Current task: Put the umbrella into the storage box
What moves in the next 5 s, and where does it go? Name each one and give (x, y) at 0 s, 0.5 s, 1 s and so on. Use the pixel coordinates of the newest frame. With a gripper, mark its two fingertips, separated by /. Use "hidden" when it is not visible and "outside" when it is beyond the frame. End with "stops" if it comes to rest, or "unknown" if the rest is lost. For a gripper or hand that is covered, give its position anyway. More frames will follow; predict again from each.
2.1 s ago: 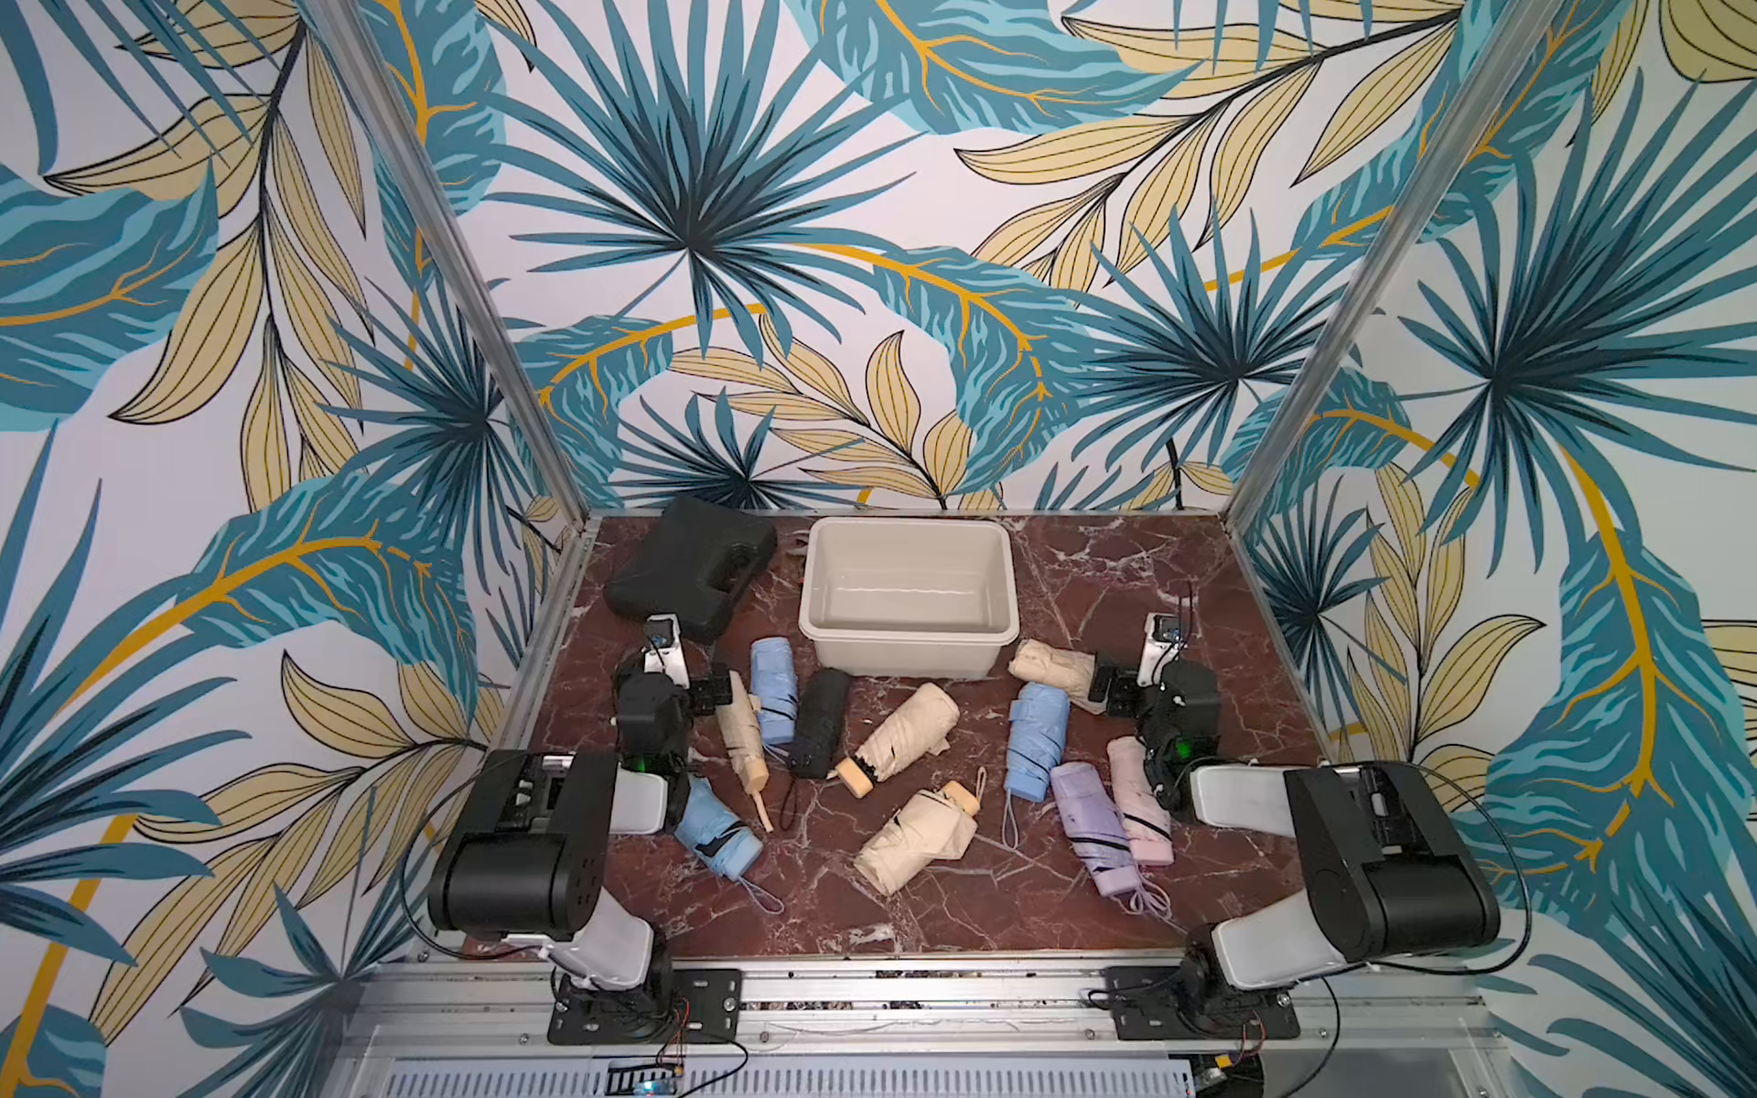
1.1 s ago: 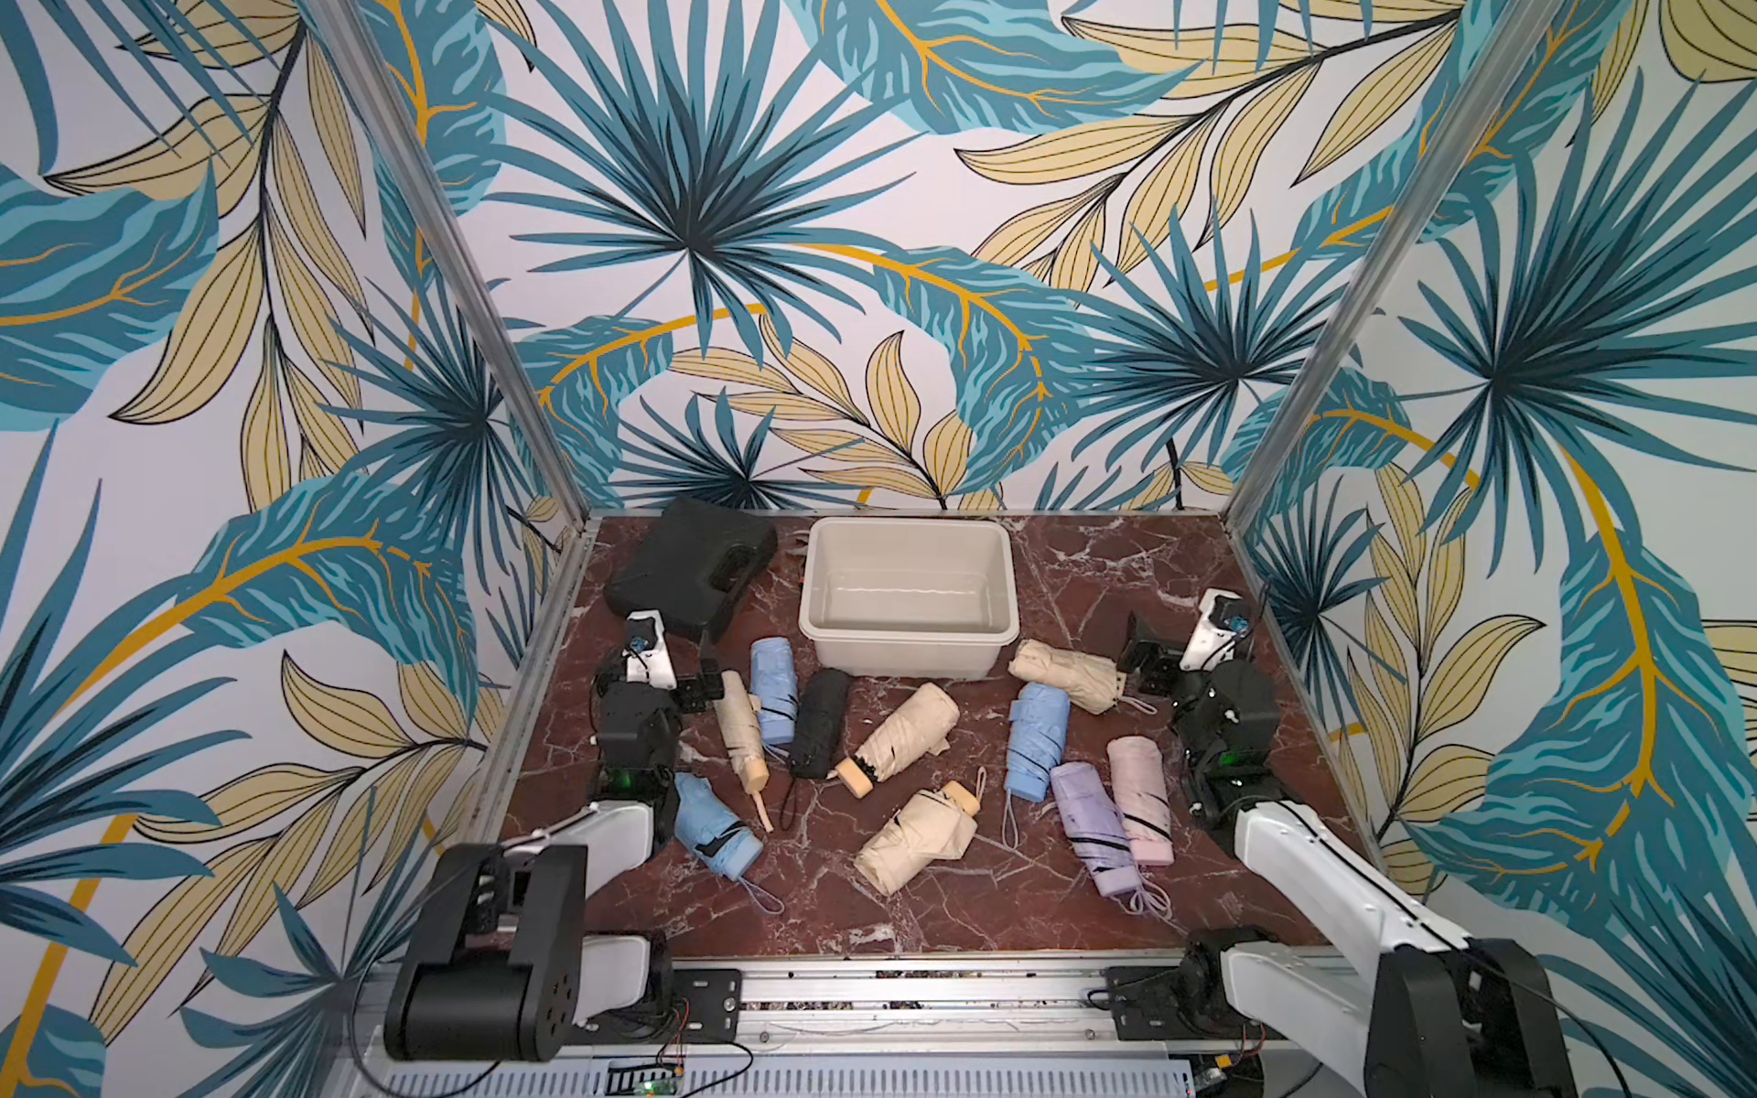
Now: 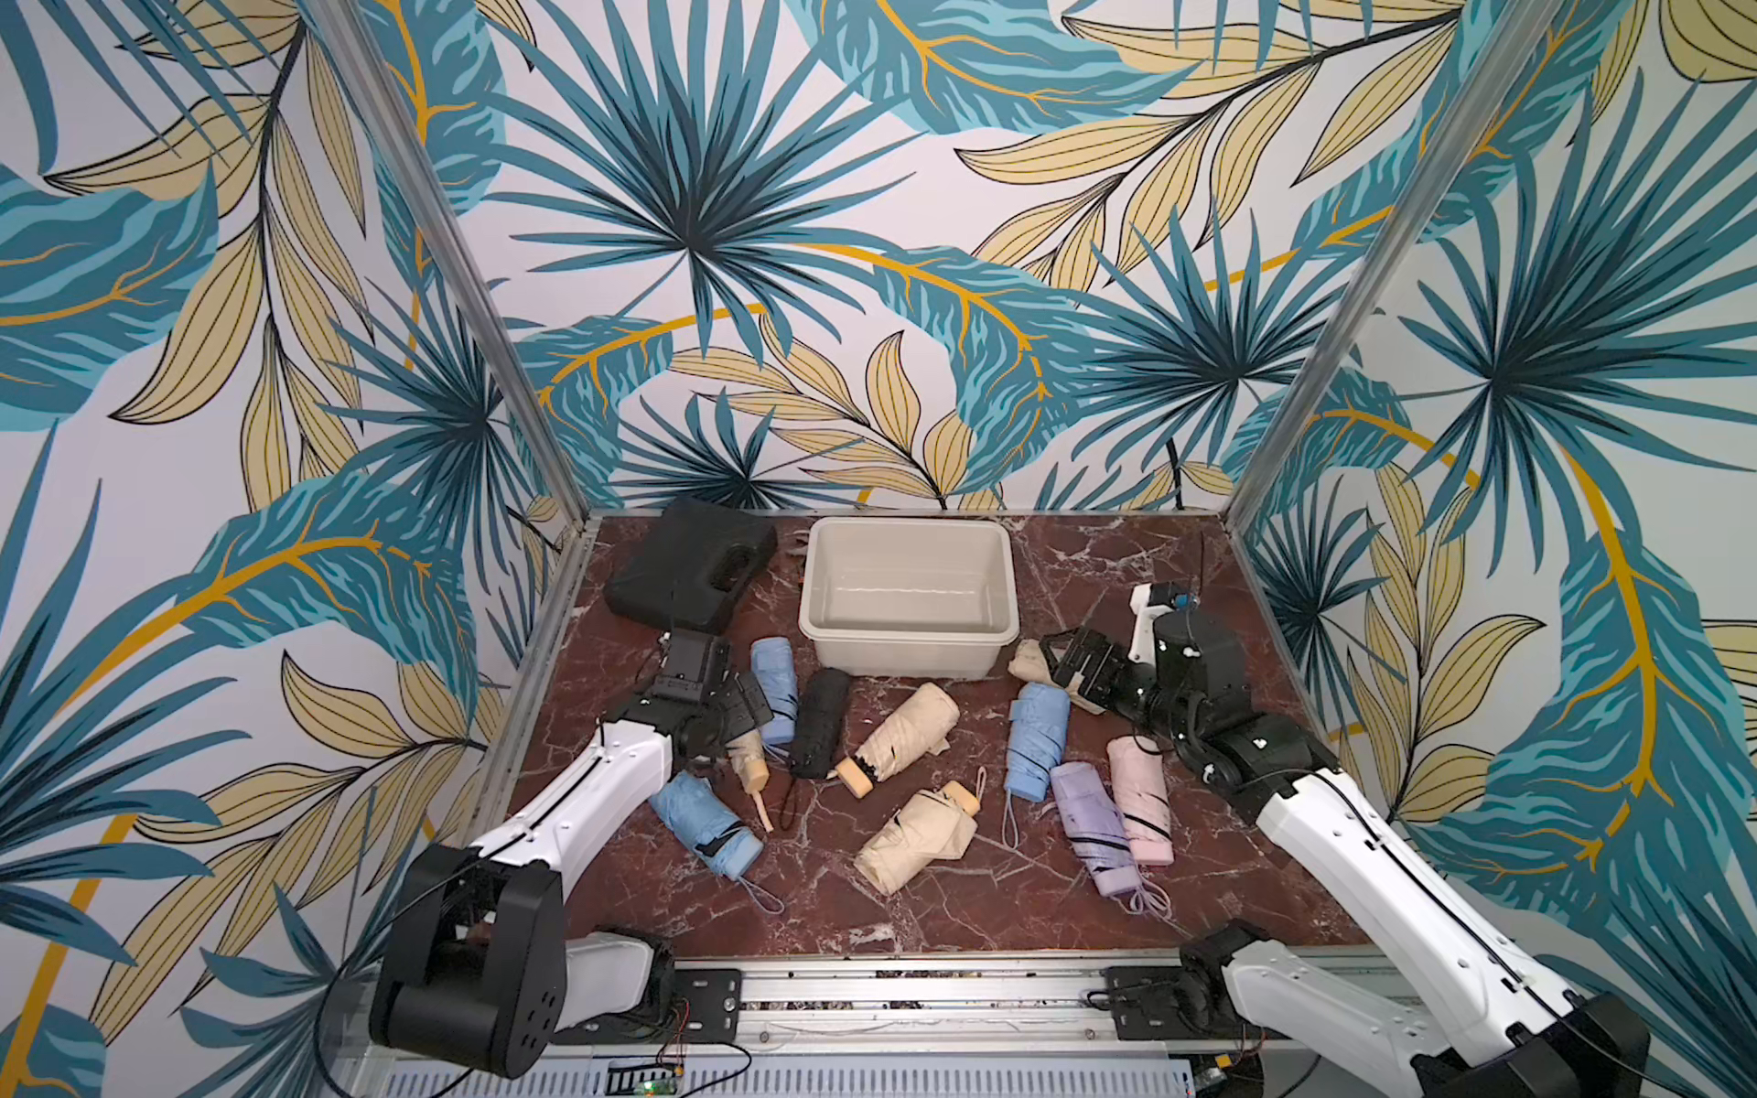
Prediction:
beige folded umbrella: (741, 733) (744, 735) (739, 733) (732, 726) (747, 725) (767, 725) (766, 726) (777, 725) (851, 725) (863, 758) (835, 747)
left gripper: (697, 727)/(766, 711) (708, 735)/(766, 719) (710, 725)/(756, 710) (702, 711)/(746, 695) (710, 715)/(745, 688) (722, 723)/(746, 684) (715, 726)/(737, 678) (714, 730)/(739, 674) (764, 751)/(797, 682) (832, 789)/(842, 704) (831, 782)/(836, 720)
right gripper: (1046, 645)/(1087, 675) (1041, 645)/(1082, 675) (1023, 646)/(1063, 679) (987, 647)/(1024, 690) (914, 679)/(925, 725) (832, 717)/(811, 766) (810, 725)/(785, 770) (820, 719)/(802, 761) (888, 703)/(883, 750) (896, 725)/(892, 771) (861, 710)/(857, 760)

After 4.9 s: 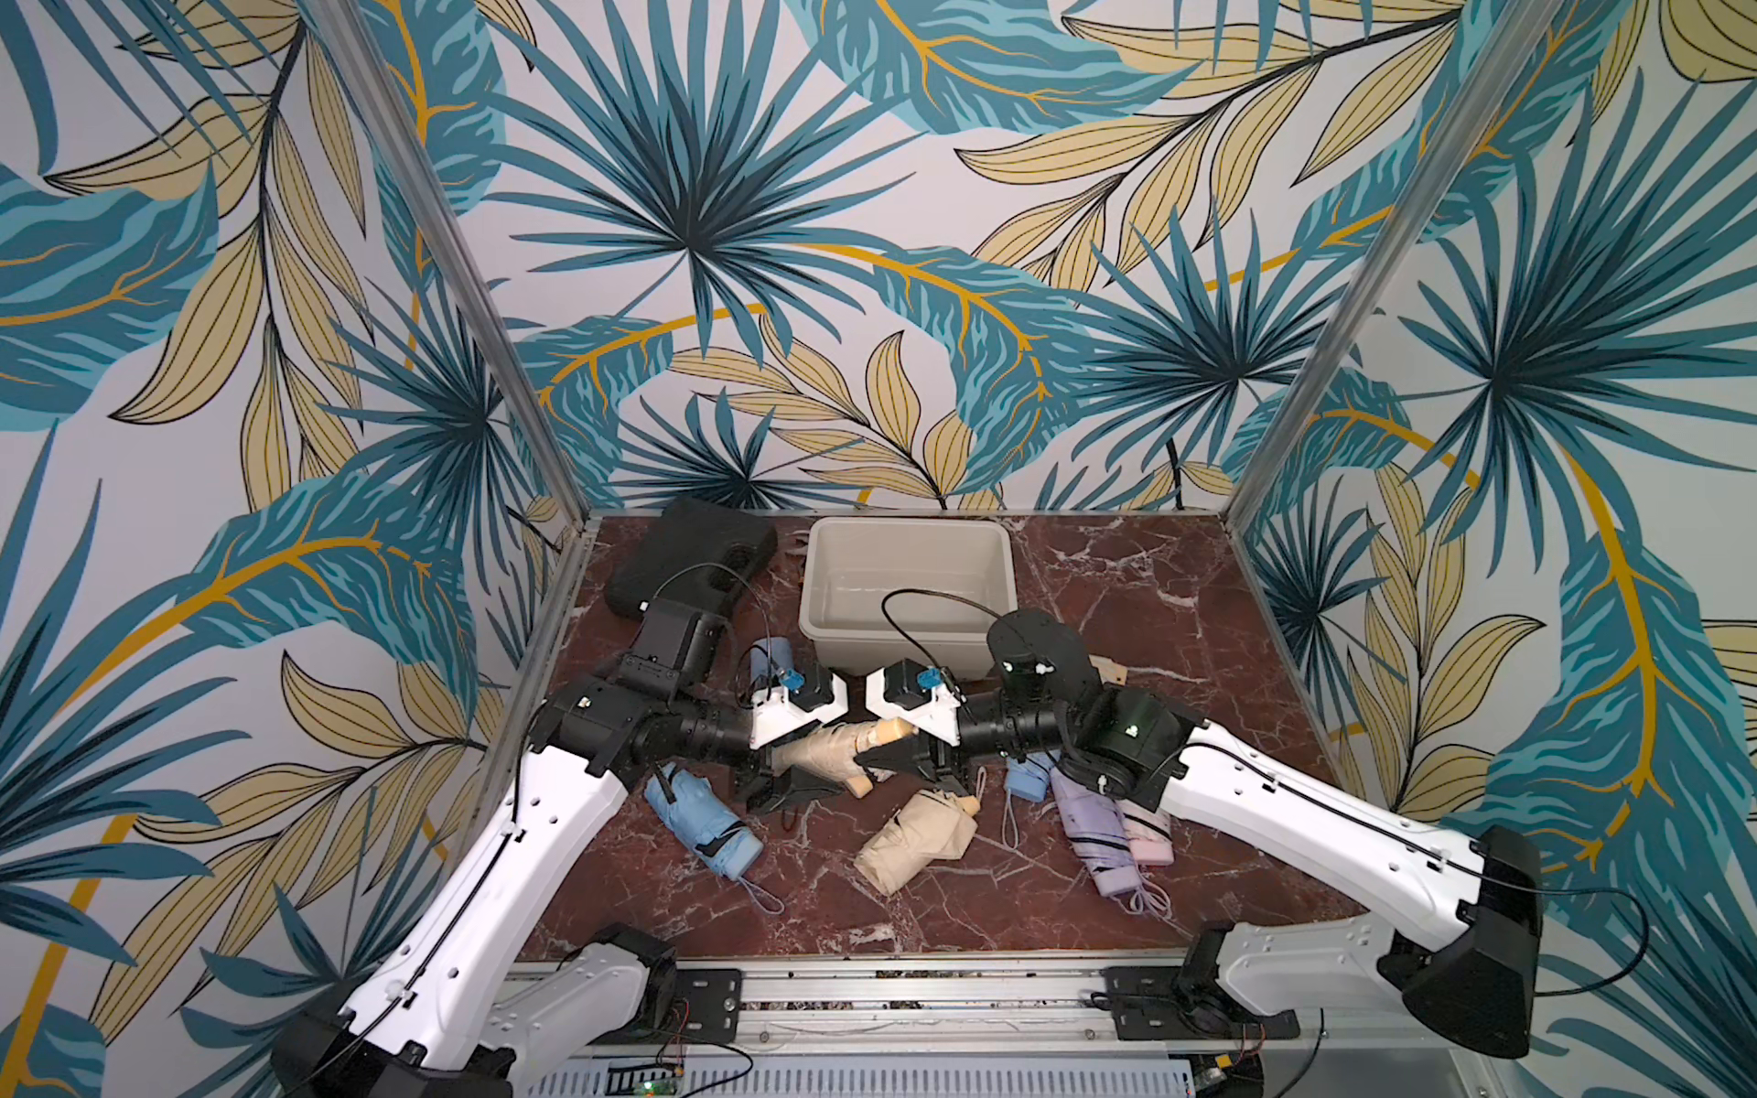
beige plastic storage box: (909, 593) (909, 593) (909, 593) (909, 593) (909, 593) (909, 596) (909, 629) (903, 645) stops
beige folded umbrella: (835, 749) (835, 738) (843, 730) (829, 598) (824, 544) (832, 544) (854, 598) (857, 648) (892, 659) stops
beige folded umbrella: (898, 738) (898, 738) (898, 738) (898, 738) (898, 738) (898, 738) (892, 766) (884, 788) stops
black folded umbrella: (818, 725) (818, 725) (818, 725) (818, 725) (818, 725) (818, 725) (818, 763) (813, 788) stops
left gripper: (832, 785)/(837, 719) (829, 771)/(832, 722) (835, 760)/(832, 716) (832, 642)/(799, 620) (843, 585)/(804, 574) (854, 576)/(815, 568) (873, 609)/(832, 609) (876, 648)/(832, 648) (892, 609)/(829, 609) (831, 594)/(776, 594) (794, 652)/(738, 653)
right gripper: (865, 714)/(859, 760) (848, 694)/(846, 758) (903, 675)/(889, 747) (1016, 587)/(1016, 648) (994, 557)/(991, 587) (983, 585)/(999, 604) (997, 626)/(1016, 642) (994, 640)/(1016, 651) (1016, 623)/(1027, 659) (933, 672)/(912, 725) (927, 705)/(921, 763)

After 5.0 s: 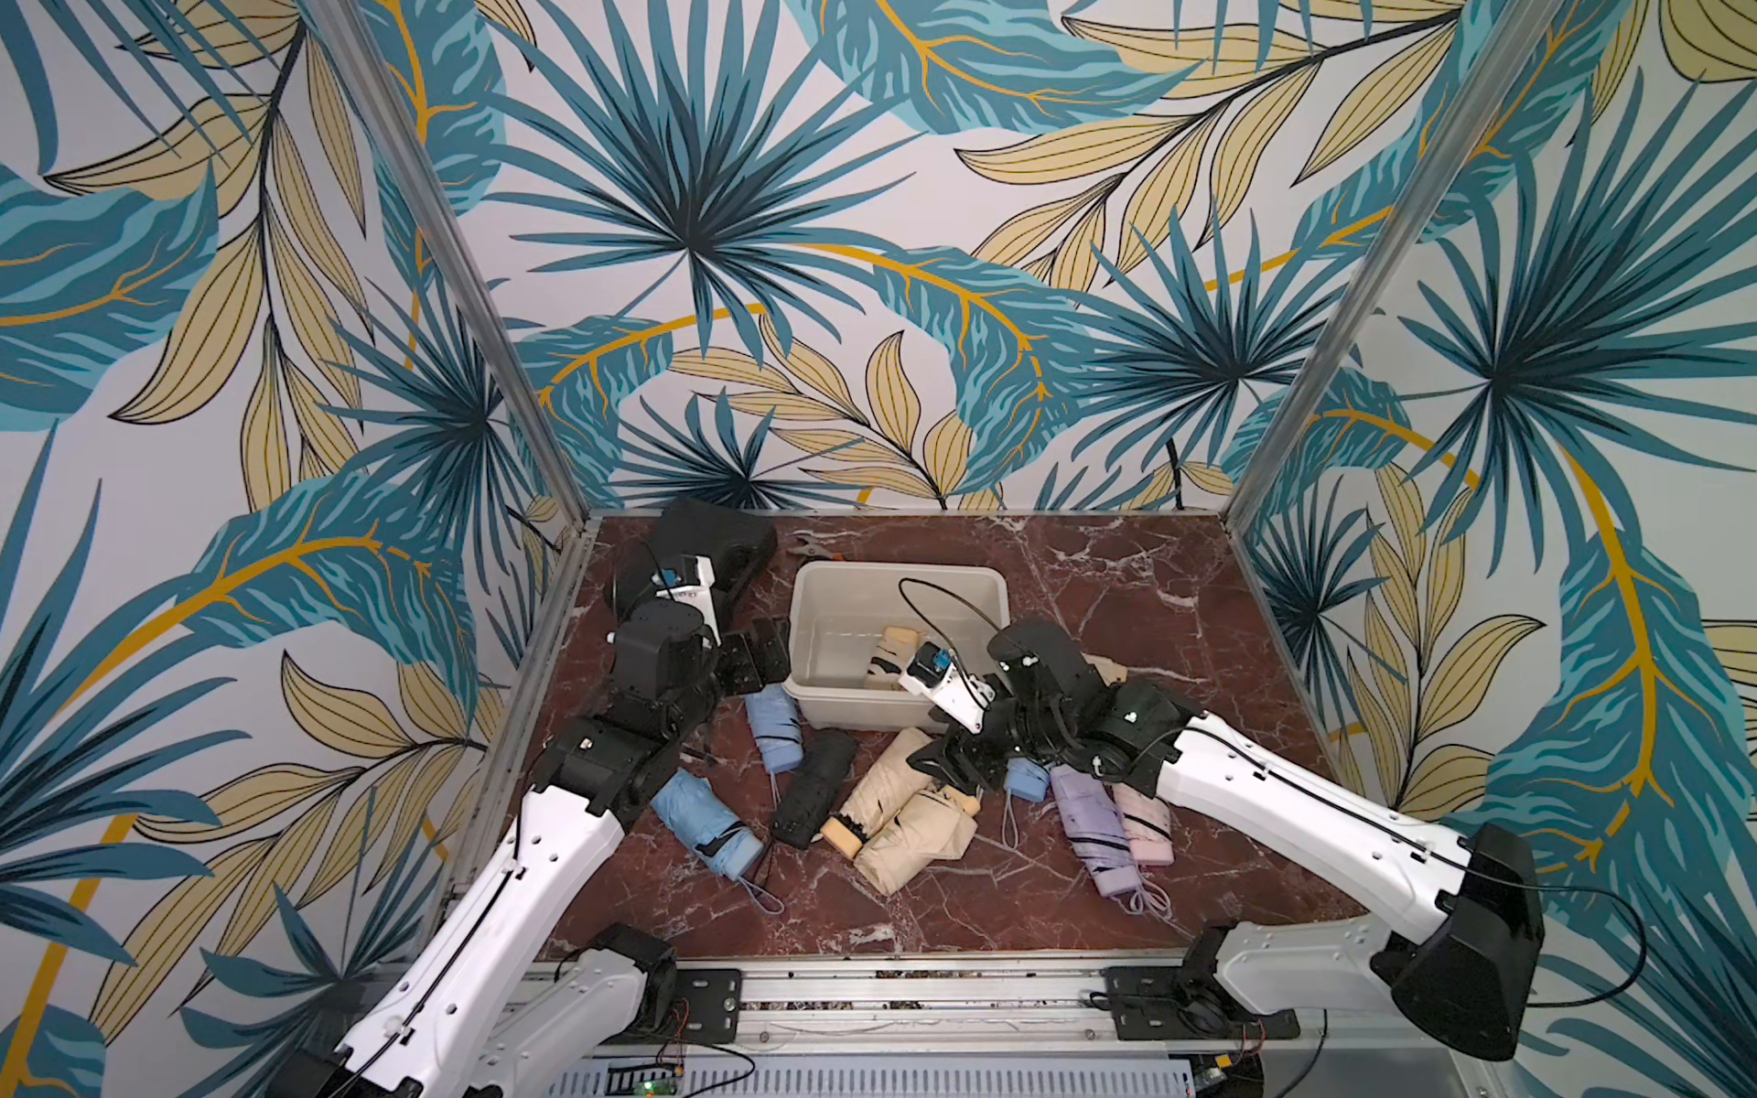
beige folded umbrella: (917, 837) (917, 837) (917, 837) (917, 837) (917, 837) (914, 840) (901, 853) (831, 716) (860, 631) (873, 635) (864, 650)
left gripper: (788, 640)/(730, 645) (886, 817)/(848, 761) (942, 872)/(930, 799) (944, 879)/(911, 814) (940, 877)/(904, 822) (931, 876)/(896, 826) (905, 886)/(869, 852) (850, 741)/(806, 731) (880, 641)/(836, 637) (895, 640)/(848, 640) (897, 655)/(840, 655)
right gripper: (922, 708)/(914, 766) (994, 667)/(1020, 725) (1074, 663)/(1101, 715) (1089, 671)/(1116, 723) (1089, 671)/(1116, 725) (1082, 670)/(1109, 725) (1074, 665)/(1101, 720) (1061, 659)/(1088, 714) (1058, 652)/(1083, 707) (1049, 651)/(1074, 705) (1045, 659)/(1069, 712)

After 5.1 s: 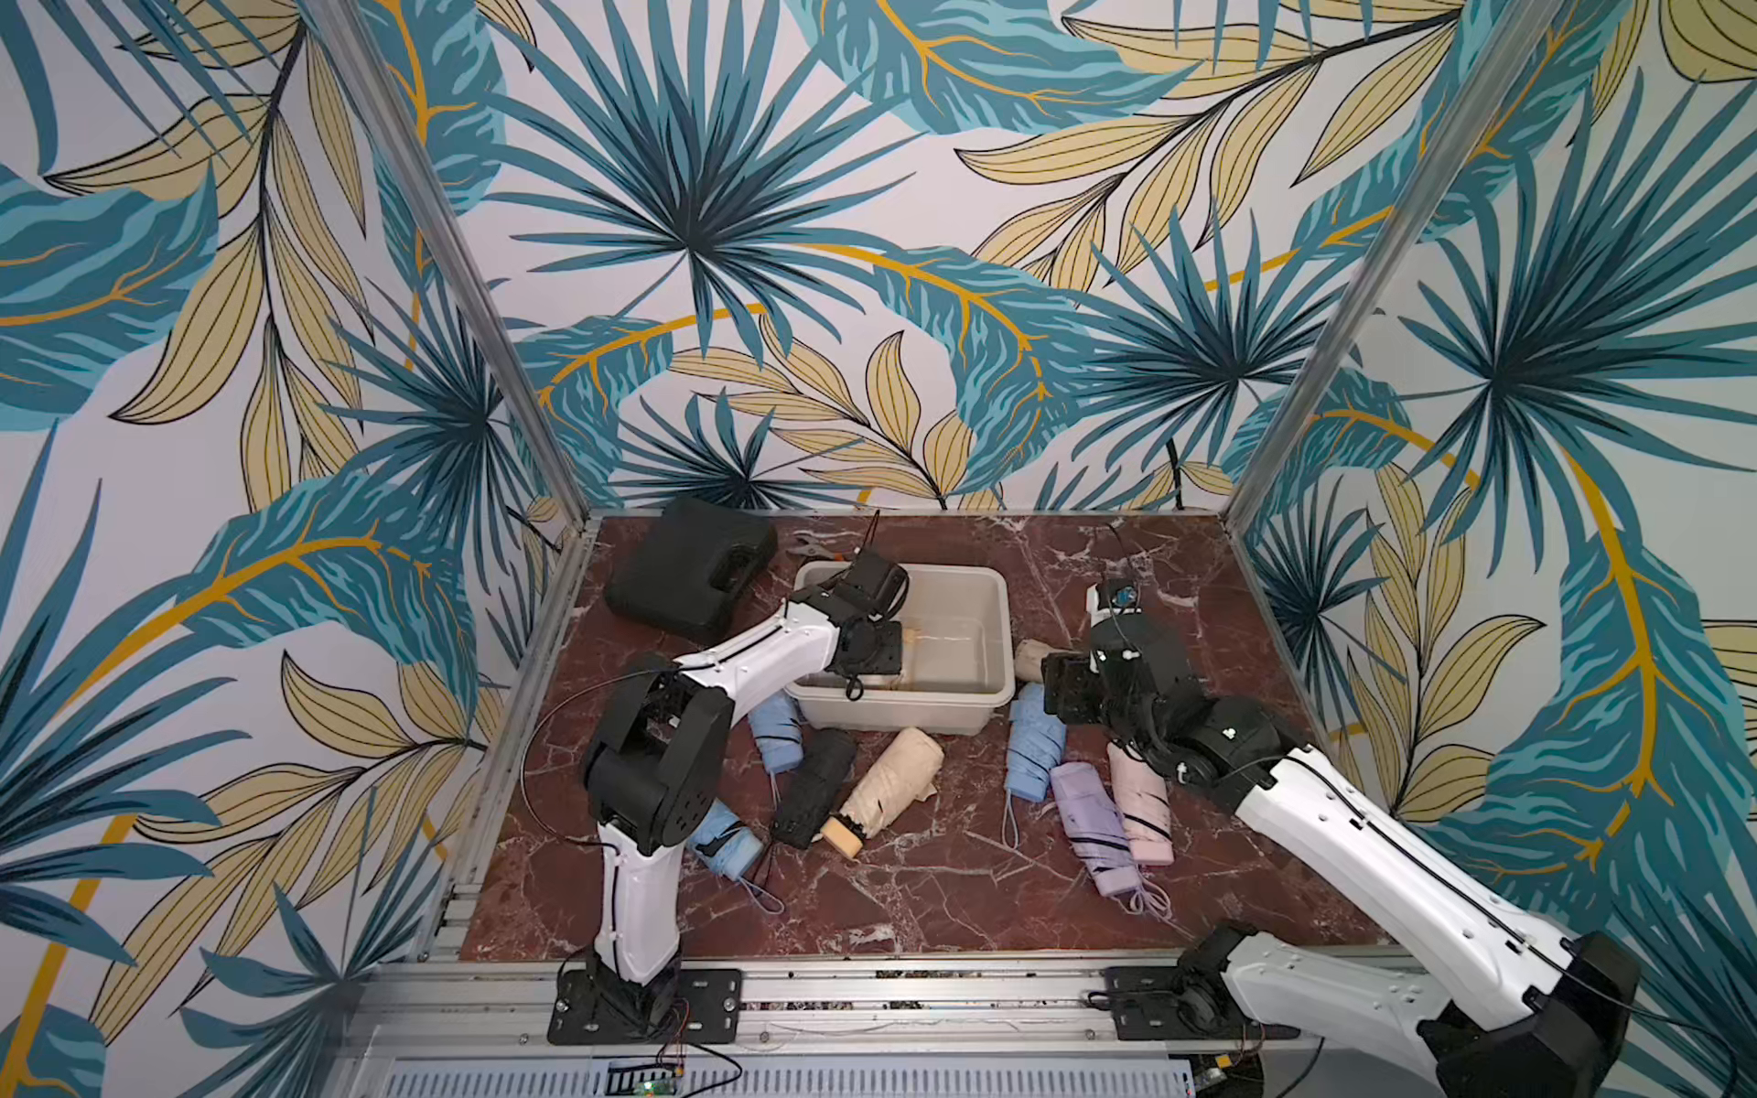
beige folded umbrella: (884, 788) (884, 788) (884, 788) (884, 788) (884, 788) (883, 788) (880, 788) (876, 791) (899, 818) (907, 814) (893, 730)
left gripper: (898, 659)/(837, 659) (906, 631)/(837, 631) (835, 600)/(775, 597) (749, 634)/(695, 616) (735, 654)/(697, 621) (727, 664)/(695, 625) stops
right gripper: (1043, 662)/(1068, 714) (1035, 662)/(1060, 714) (961, 680)/(988, 733) (885, 738)/(895, 795) (848, 766)/(914, 829) (843, 768)/(909, 827) (844, 772)/(902, 822) (848, 774)/(895, 818) (887, 795)/(927, 839) (915, 790)/(946, 841) (917, 726)/(919, 767)

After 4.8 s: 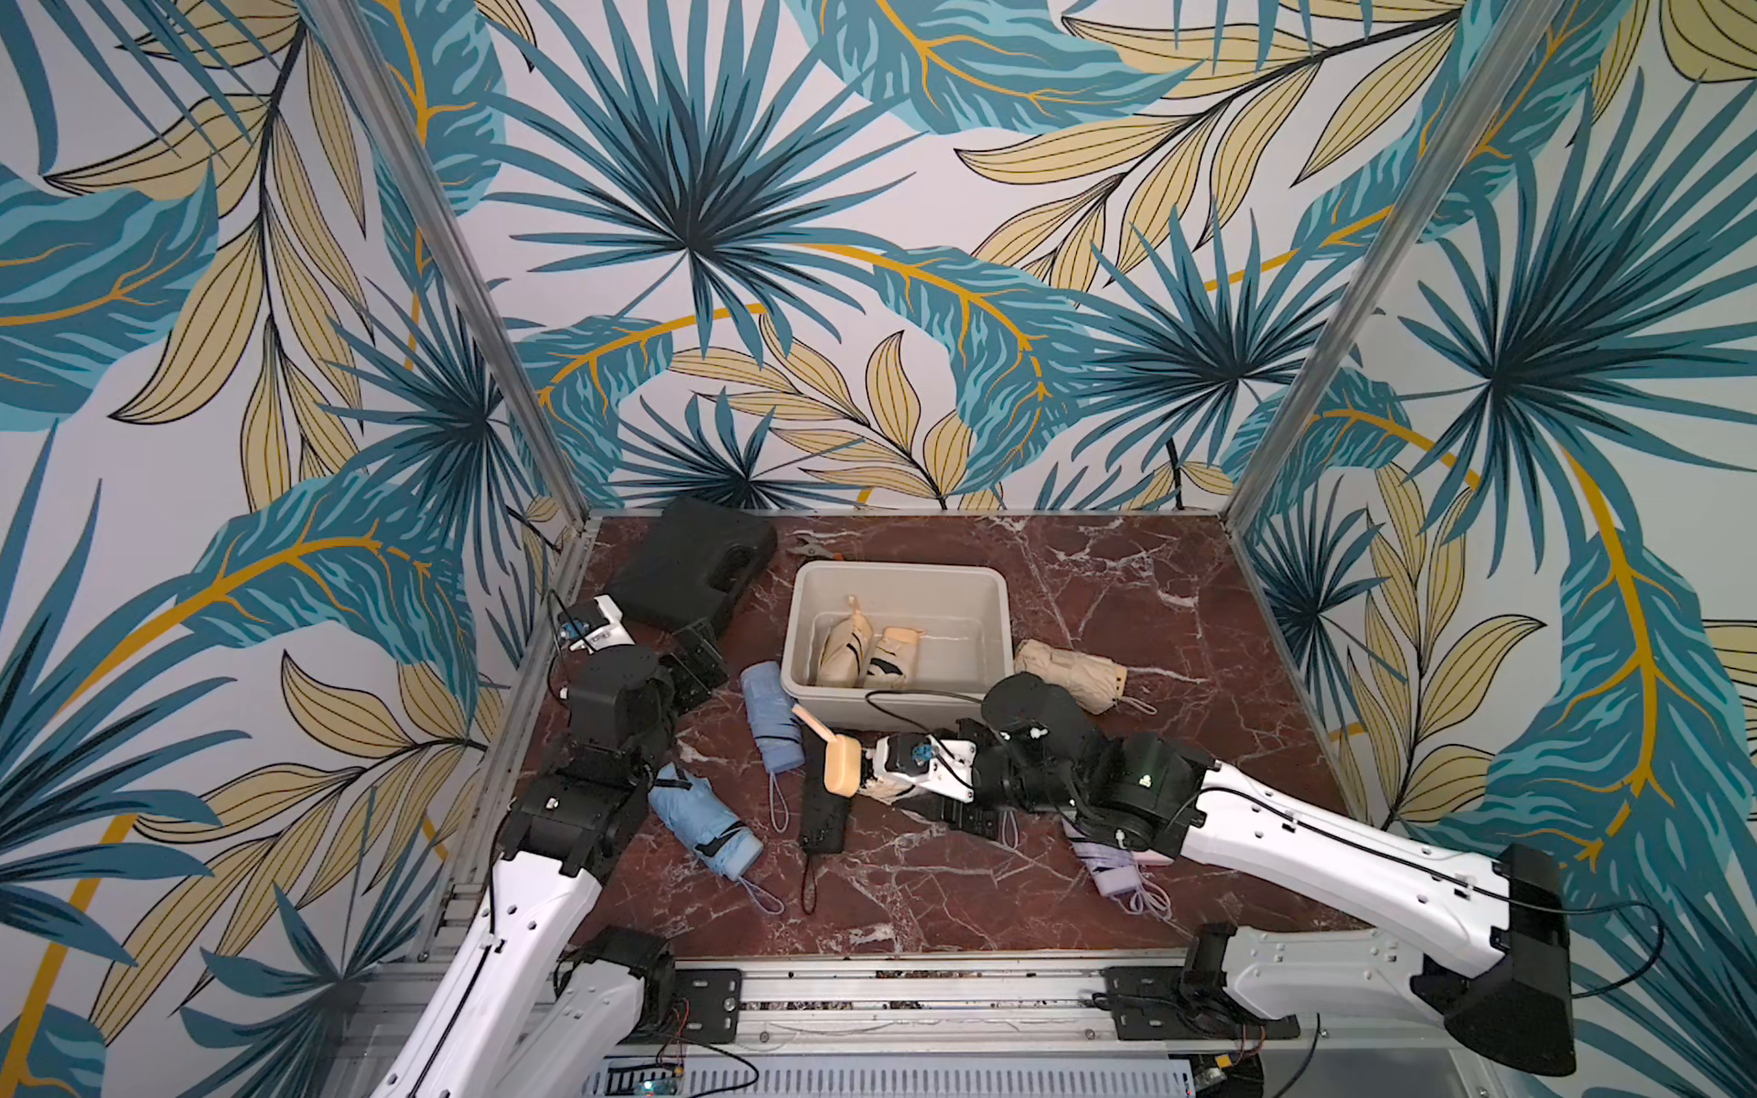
beige folded umbrella: (895, 782) (889, 651) (917, 640) (936, 642) (932, 652) stops
light blue umbrella with dark strap: (706, 821) (706, 821) (706, 821) (706, 821) (706, 821) (706, 821) (706, 821) (706, 821) (711, 810) (715, 723) (742, 671)
left gripper: (722, 670)/(695, 629) (730, 686)/(703, 645) (758, 690)/(728, 655) (772, 695)/(736, 670) (750, 714)/(698, 697) (727, 743)/(667, 735) (722, 782)/(662, 793) (730, 793)/(675, 821) (728, 785)/(681, 807) (720, 695)/(684, 728) (733, 645)/(706, 689)
right gripper: (917, 769)/(944, 821) (917, 662)/(881, 686) (941, 641)/(897, 654) (957, 634)/(904, 639) (953, 648)/(895, 651) (954, 637)/(893, 638) (961, 626)/(900, 620) (966, 642)/(906, 634) (947, 645)/(895, 629) (871, 634)/(867, 678) (793, 667)/(827, 725)

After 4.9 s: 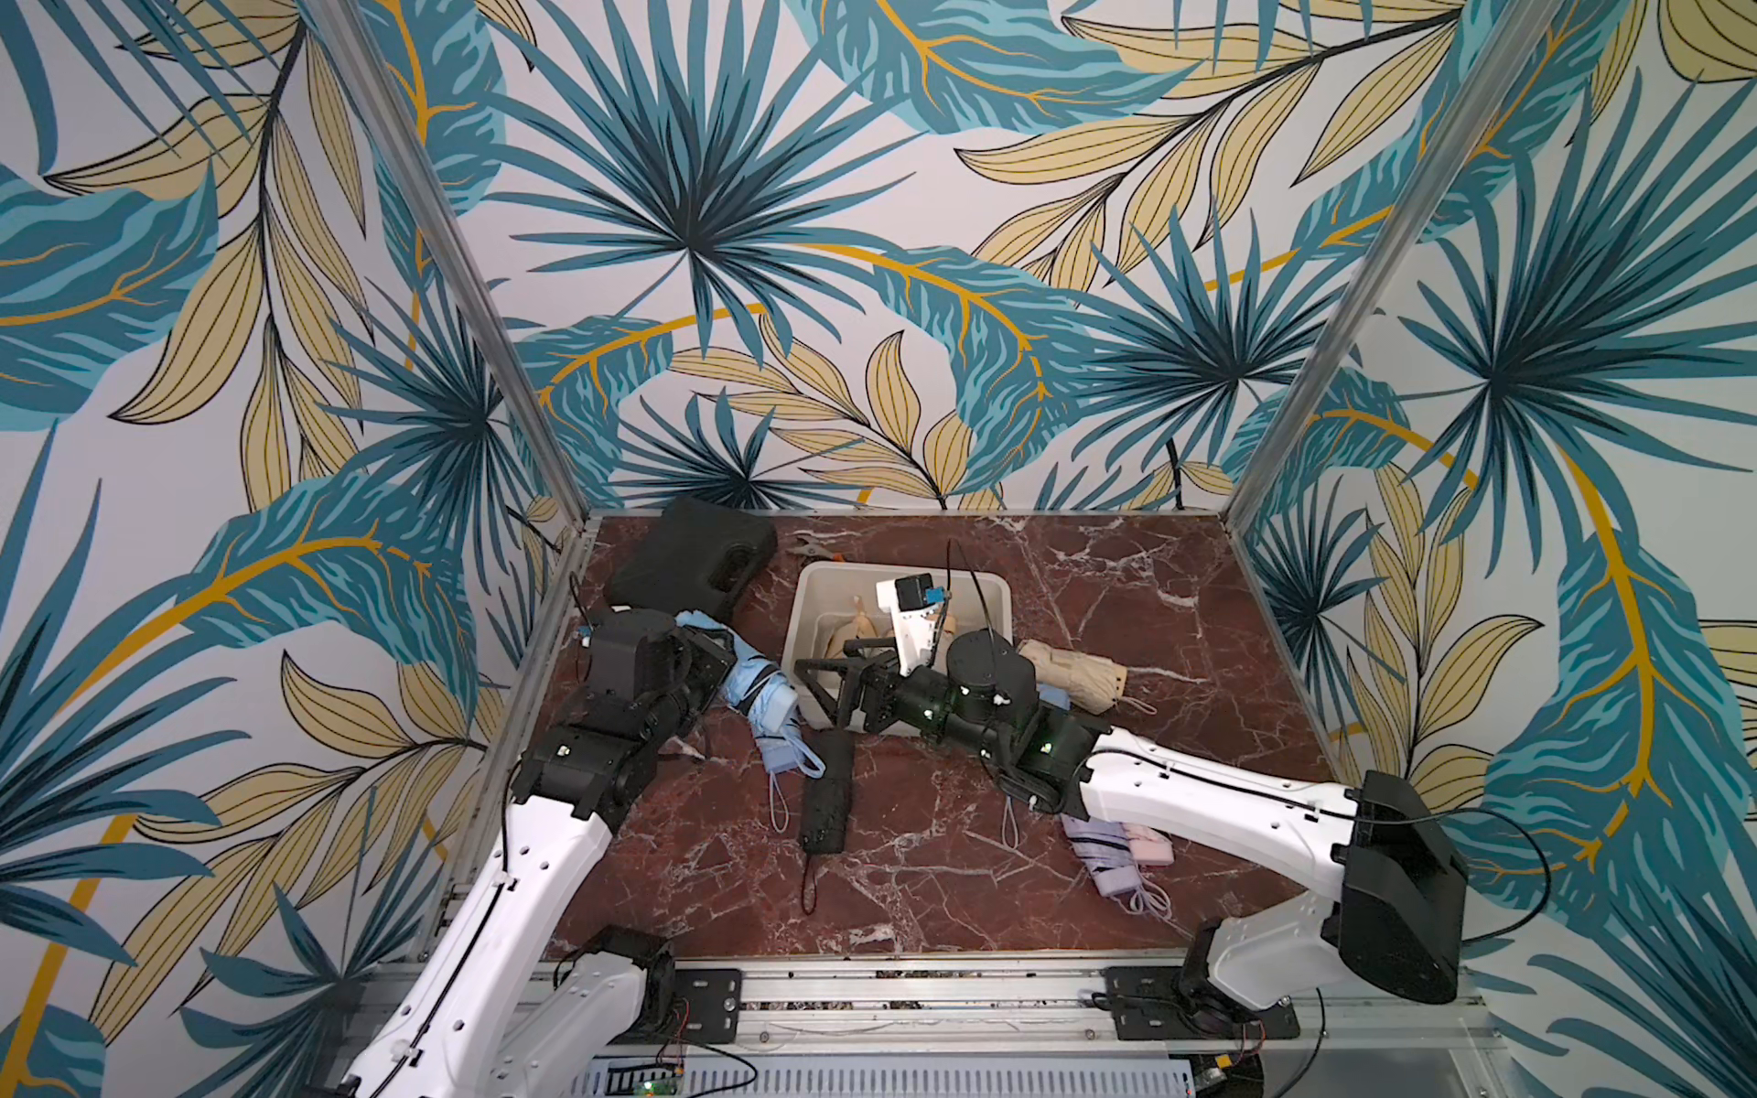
light blue umbrella with dark strap: (741, 673) (747, 667) (751, 663) (755, 659) (799, 654) (838, 695) (841, 729) (829, 732) (813, 694) (819, 629) (841, 628)
left gripper: (733, 645)/(706, 689) (733, 642)/(708, 689) (726, 633)/(706, 688) (719, 623)/(703, 686) (758, 686)/(740, 661) (804, 764)/(782, 680) (826, 767)/(813, 705) (826, 762)/(812, 711) (821, 723)/(798, 690) (838, 651)/(797, 641) (865, 636)/(819, 633)
right gripper: (799, 664)/(832, 722) (771, 675)/(810, 736) (771, 664)/(798, 719) (771, 653)/(785, 703) (816, 638)/(821, 684) (856, 668)/(864, 713) (863, 692)/(876, 740) (870, 670)/(866, 711) (912, 638)/(910, 678) (978, 614)/(994, 662) (998, 612)/(1007, 662)

